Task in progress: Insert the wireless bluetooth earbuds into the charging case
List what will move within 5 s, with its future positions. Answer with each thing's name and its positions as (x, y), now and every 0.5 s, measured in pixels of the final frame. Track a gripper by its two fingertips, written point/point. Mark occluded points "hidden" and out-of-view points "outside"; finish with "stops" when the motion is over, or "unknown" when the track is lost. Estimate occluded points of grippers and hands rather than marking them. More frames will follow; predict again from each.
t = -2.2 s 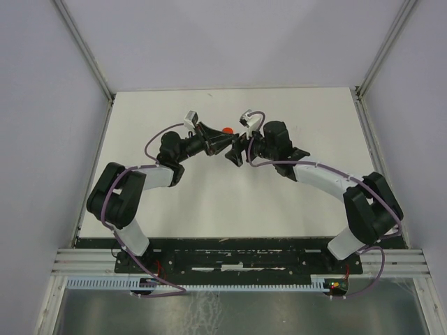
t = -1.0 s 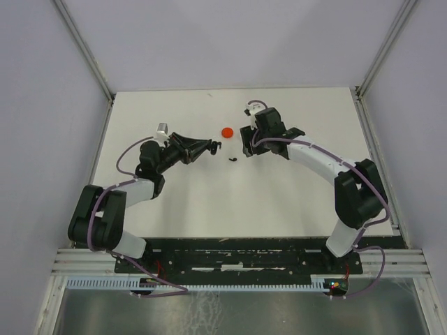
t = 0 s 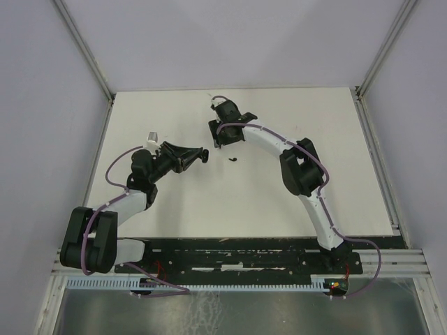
black charging case: (205, 156) (204, 156) (203, 156) (202, 156) (202, 157) (202, 157) (203, 154) (214, 150) (232, 147) (235, 146) (236, 145)
black earbud: (220, 145) (220, 145) (220, 145) (220, 145) (220, 145) (221, 146) hidden hidden (240, 138) (238, 140) (237, 141)
robot's left gripper: (199, 153)/(199, 150) (199, 153)/(199, 150) (197, 153)/(198, 150) (197, 153)/(197, 150) (197, 153)/(197, 151) (197, 154)/(197, 151) (197, 153)/(197, 151) (211, 142)/(211, 139) (228, 144)/(228, 141) (231, 142)/(231, 139) (232, 142)/(232, 138)
robot's right gripper: (216, 145)/(227, 142) (215, 142)/(225, 139) (215, 144)/(224, 141) (215, 143)/(223, 141) (216, 142)/(221, 141) (218, 142)/(220, 141) (230, 131)/(233, 130) (241, 135)/(243, 133) (239, 136)/(241, 134) (236, 136)/(238, 134) (236, 138)/(238, 136)

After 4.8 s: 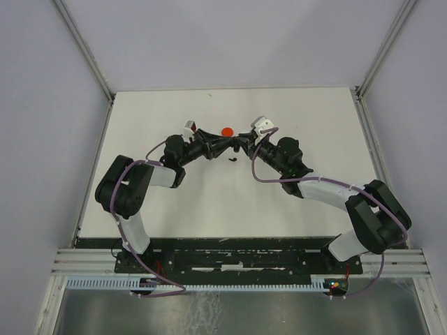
black charging case: (236, 145) (236, 145) (236, 143) (237, 142) (236, 141) (225, 147) (213, 152) (208, 155) stops
robot's left gripper: (232, 142)/(232, 139) (232, 141)/(232, 138) (233, 139)/(232, 136) (234, 137)/(233, 133) (232, 136)/(231, 133) (213, 144)/(212, 141) (208, 149)/(208, 146) (202, 152)/(201, 149) stops
robot's right gripper: (236, 137)/(238, 135) (236, 138)/(238, 136) (236, 140)/(237, 138) (235, 139)/(245, 130) (254, 128)/(270, 122) (242, 152)/(256, 147) (226, 159)/(239, 154) (218, 158)/(231, 153) (215, 160)/(227, 155) (217, 164)/(230, 159) (222, 170)/(235, 164)

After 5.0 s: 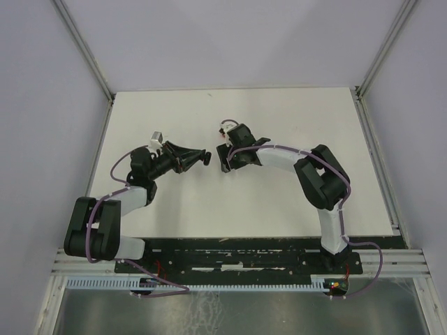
robot's right gripper: (222, 170)/(235, 165) (225, 158)/(238, 153) (229, 156)/(241, 151) (231, 161)/(241, 157) (232, 160)/(241, 157) (232, 160)/(240, 157) (233, 161)/(240, 158) (234, 160)/(239, 159) (235, 159)/(239, 158) (236, 158)/(239, 157) (239, 126)/(242, 124)

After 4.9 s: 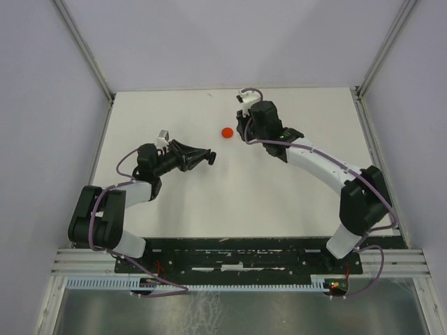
black charging case: (211, 158) (223, 152) (231, 151) (232, 148) (233, 149) (233, 150) (233, 150) (233, 149) stops
robot's left gripper: (207, 154)/(207, 151) (220, 148)/(220, 145) (226, 148)/(226, 145) (228, 143)/(227, 140) (229, 145)/(229, 142) (229, 146)/(229, 143) (229, 146)/(229, 143) (230, 144)/(229, 141) stops
robot's right gripper: (238, 128)/(241, 127) (240, 138)/(242, 136) (234, 140)/(237, 137) (235, 145)/(237, 142) (235, 144)/(237, 141) (234, 146)/(235, 143) (233, 147)/(235, 144) (233, 145)/(235, 143) (234, 144)/(236, 142) stops

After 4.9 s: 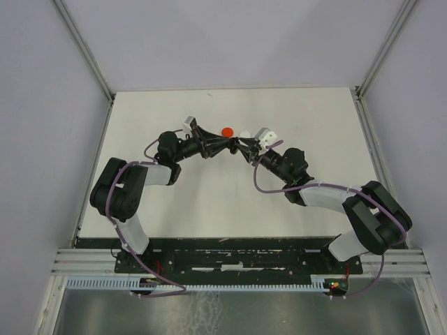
robot's right gripper: (234, 144)/(238, 139) (234, 144)/(240, 137) (242, 123)/(251, 117) (250, 117)/(260, 114) (243, 132)/(251, 130) (237, 137)/(245, 136) (236, 136)/(242, 135) (237, 136)/(242, 136) stops

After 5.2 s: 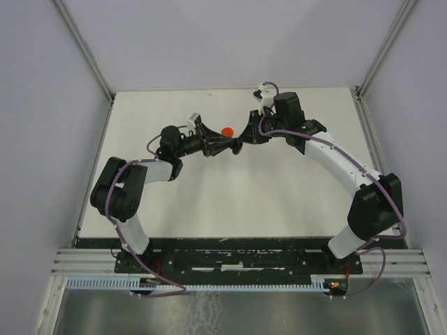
black charging case: (237, 147) (238, 145) (239, 144) (240, 144) (240, 144) (240, 143) (239, 142) (239, 142) (239, 142) (239, 140) (238, 135)
robot's right gripper: (239, 139)/(241, 138) (243, 132)/(245, 131) (251, 131)/(252, 130) (244, 134)/(246, 133) (241, 136)/(243, 134) (242, 135)/(244, 133) (242, 135)/(244, 134) (243, 137)/(244, 135) (243, 138)/(246, 135) (245, 133)/(252, 127) (256, 121)/(273, 116)

